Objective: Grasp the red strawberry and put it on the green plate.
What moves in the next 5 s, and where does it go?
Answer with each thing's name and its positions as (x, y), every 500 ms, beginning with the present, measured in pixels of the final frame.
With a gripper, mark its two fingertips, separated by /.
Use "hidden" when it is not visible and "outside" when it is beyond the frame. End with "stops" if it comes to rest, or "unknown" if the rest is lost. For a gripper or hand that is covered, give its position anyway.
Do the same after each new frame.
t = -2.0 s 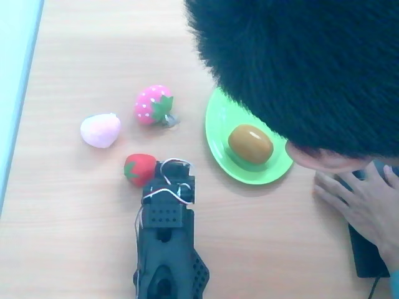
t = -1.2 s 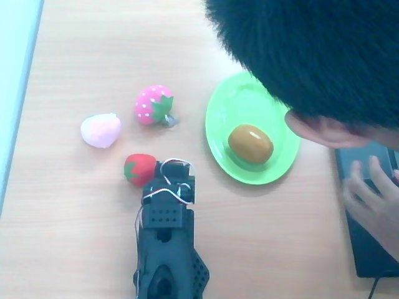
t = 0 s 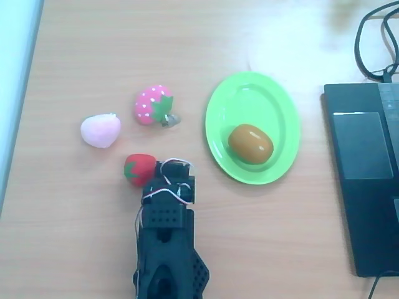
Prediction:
gripper: (178, 179)/(178, 179) (178, 179)/(178, 179) (177, 179)/(177, 179) (175, 178)/(175, 178) (167, 173)/(167, 173) (161, 167)/(161, 167) (159, 161)/(159, 161) (157, 159)/(161, 191) (157, 162)/(164, 203) (160, 163)/(166, 203) (162, 166)/(171, 209)

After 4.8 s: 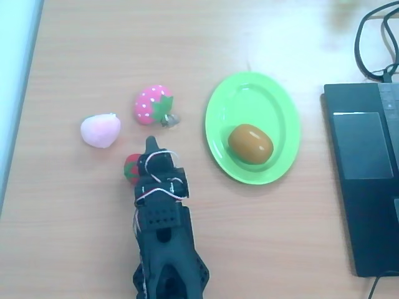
red strawberry: (140, 170) (140, 170) (139, 170) (140, 170) (141, 171) (140, 177) (138, 180) (138, 184) (139, 184) stops
gripper: (161, 164)/(169, 205) (160, 172)/(175, 216) (158, 178)/(180, 217) (156, 176)/(176, 211) (156, 177)/(169, 198) (157, 179)/(174, 205) (154, 184)/(180, 211) (152, 190)/(178, 209) (152, 190)/(169, 204) (152, 178)/(163, 190) (152, 178)/(159, 186)

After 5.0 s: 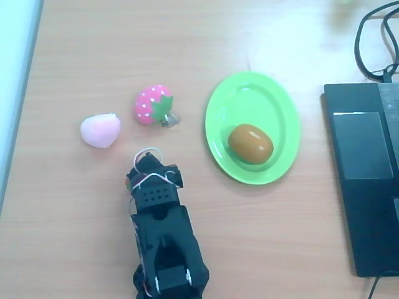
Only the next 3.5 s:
red strawberry: (141, 184) (52, 277) hidden hidden hidden hidden hidden hidden
gripper: (152, 178)/(159, 186) (152, 178)/(152, 178) (152, 179)/(162, 190) (153, 174)/(154, 176) (153, 142)/(153, 142) (163, 167)/(163, 167) (173, 179)/(173, 179) (173, 179)/(173, 179)

